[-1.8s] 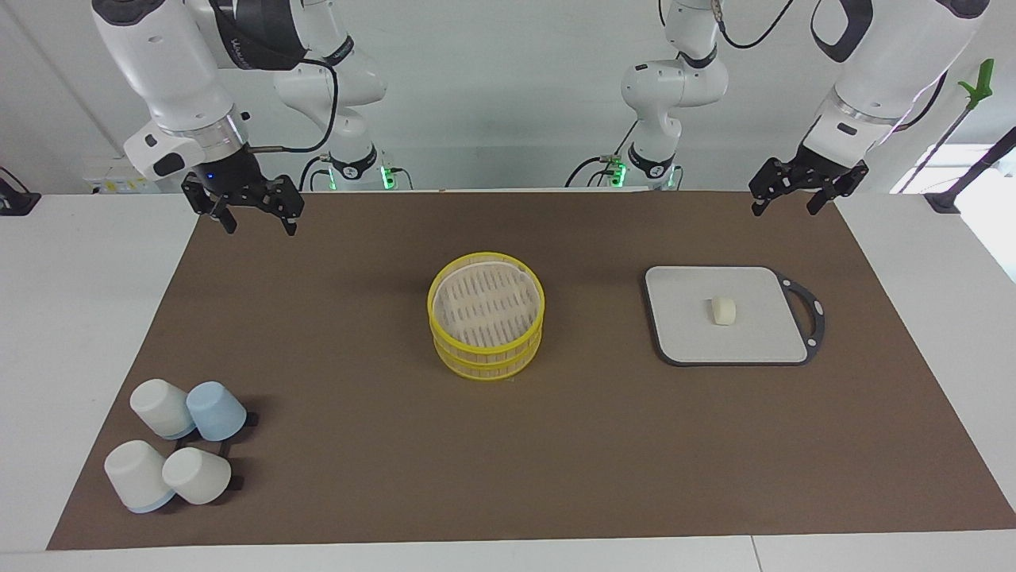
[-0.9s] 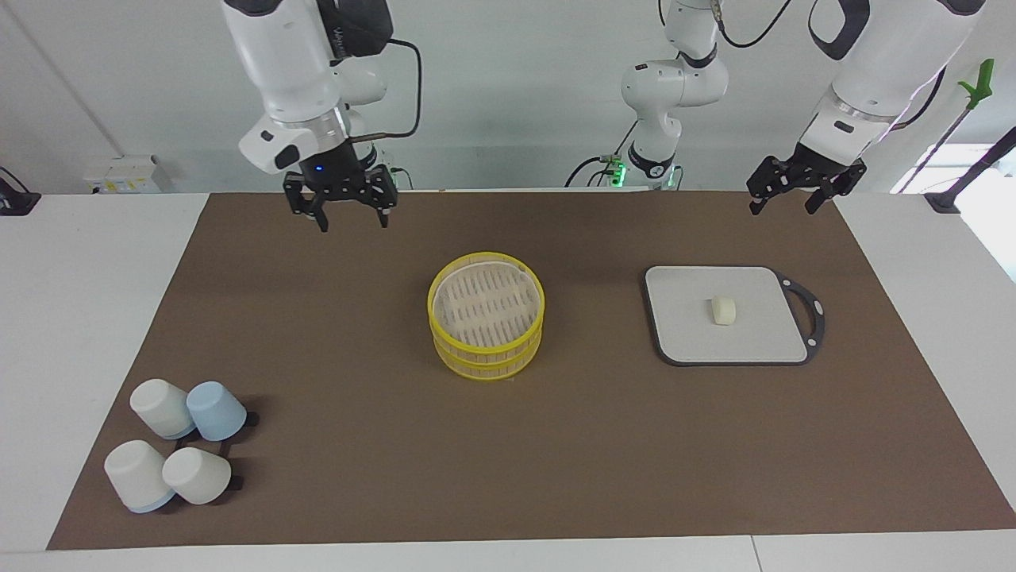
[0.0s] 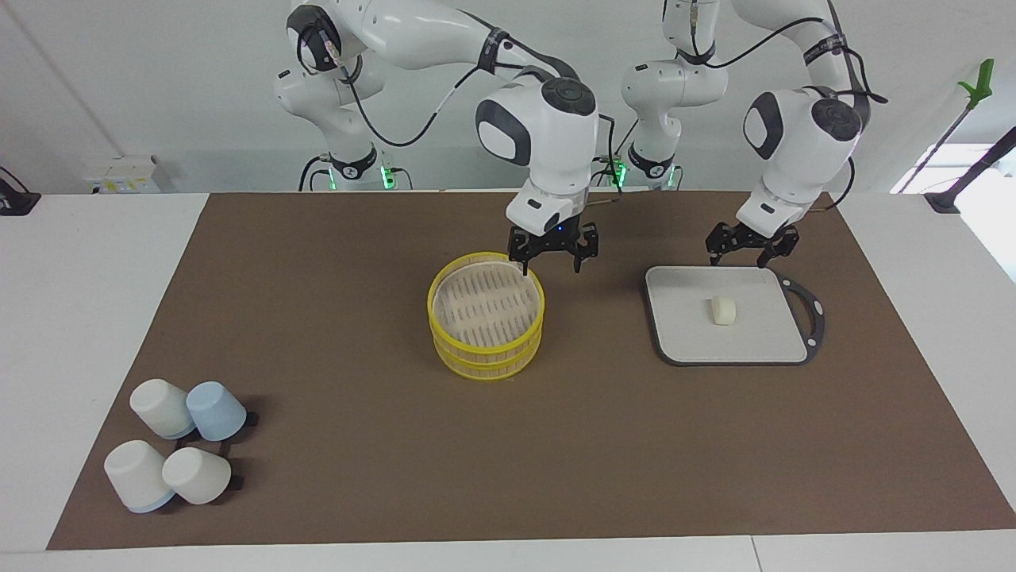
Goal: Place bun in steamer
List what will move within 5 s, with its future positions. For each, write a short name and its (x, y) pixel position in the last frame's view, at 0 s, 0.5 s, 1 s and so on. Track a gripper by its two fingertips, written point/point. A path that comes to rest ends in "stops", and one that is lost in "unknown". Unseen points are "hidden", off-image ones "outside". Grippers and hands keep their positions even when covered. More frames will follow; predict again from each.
yellow-rimmed steamer lid: (486, 307) (486, 307) (486, 307) (485, 305) (461, 277) (374, 264) (276, 263) (252, 271) stops
small white bun: (722, 311) (722, 311) (722, 311) (722, 311) (719, 311) (716, 305) (631, 282) (523, 283) (498, 317) (491, 328) (491, 327)
robot's left gripper: (715, 264)/(758, 266) (696, 288)/(737, 289) (693, 301)/(733, 303) (696, 305)/(734, 307) (702, 310)/(727, 311) (713, 306)/(723, 306) (626, 280)/(636, 278) (509, 281)/(520, 280) (482, 327)/(492, 325) (475, 329)/(502, 324) (519, 290)/(565, 277)
robot's right gripper: (526, 273)/(573, 271) (522, 295)/(567, 292) (527, 292)/(551, 290) (534, 294)/(540, 293) (519, 271)/(524, 271) (443, 257)/(448, 256) (334, 243)/(339, 242) (315, 254)/(320, 253) stops

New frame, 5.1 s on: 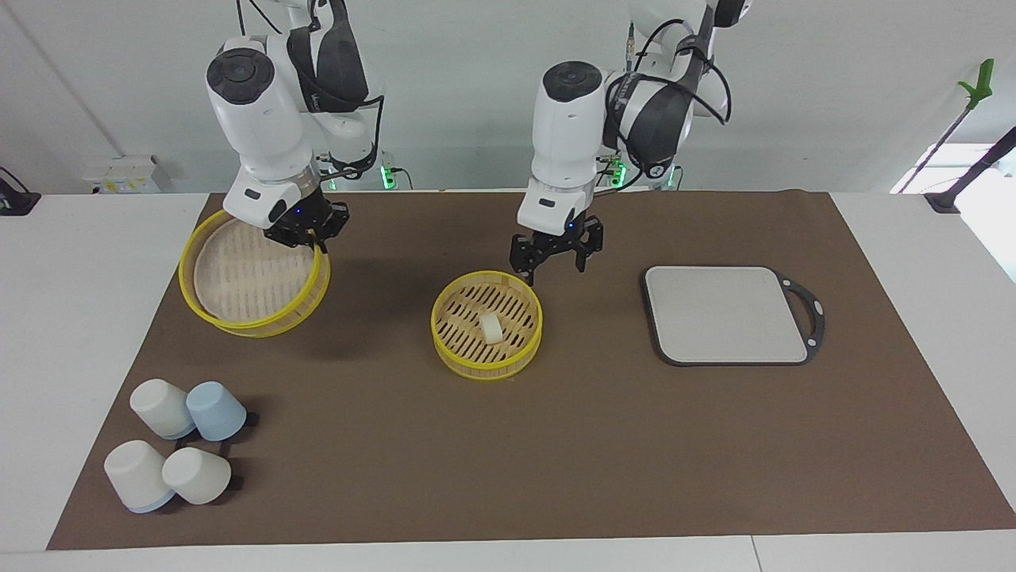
yellow-rimmed steamer lid: (254, 268) (321, 263) (442, 281) (479, 301) (484, 313) stops
robot's left gripper: (530, 284)/(576, 271) (663, 242)/(713, 230) (737, 225)/(788, 216) (753, 222)/(804, 216) (742, 230)/(793, 224) stops
robot's right gripper: (318, 252)/(323, 251) (383, 247)/(388, 246) (500, 266)/(504, 265) (535, 290)/(539, 289) (536, 302)/(540, 301) (535, 301)/(539, 300) (537, 299)/(541, 298) (537, 299)/(541, 298) (538, 298)/(543, 298) (538, 299)/(542, 298) (527, 298)/(554, 295)

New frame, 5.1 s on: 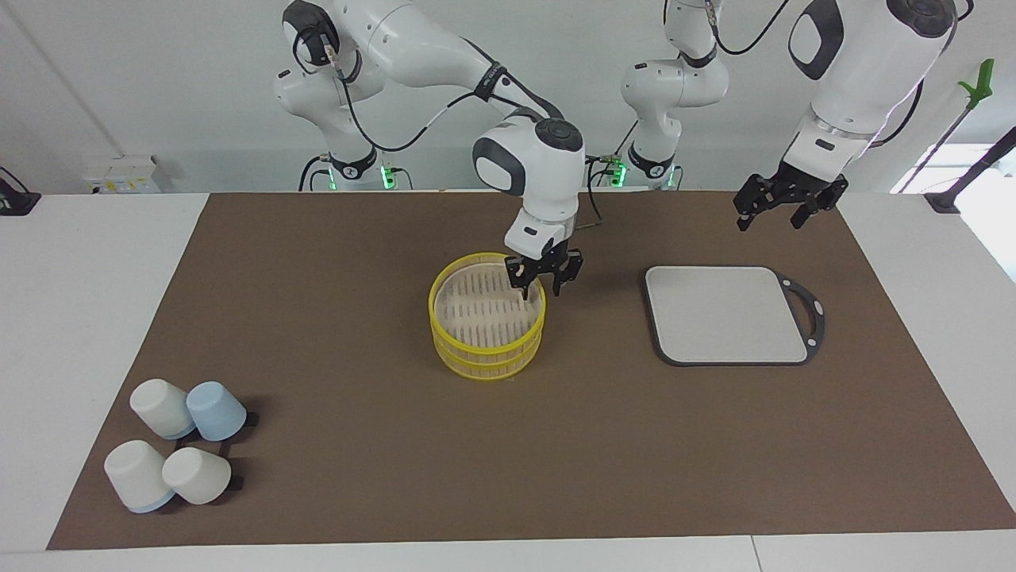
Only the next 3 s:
robot's right gripper: (525, 298)/(554, 295) (477, 302)/(525, 300) (392, 284)/(446, 286) (266, 249)/(323, 252) (254, 228)/(311, 232) (240, 231)/(293, 235) (235, 235)/(290, 239)

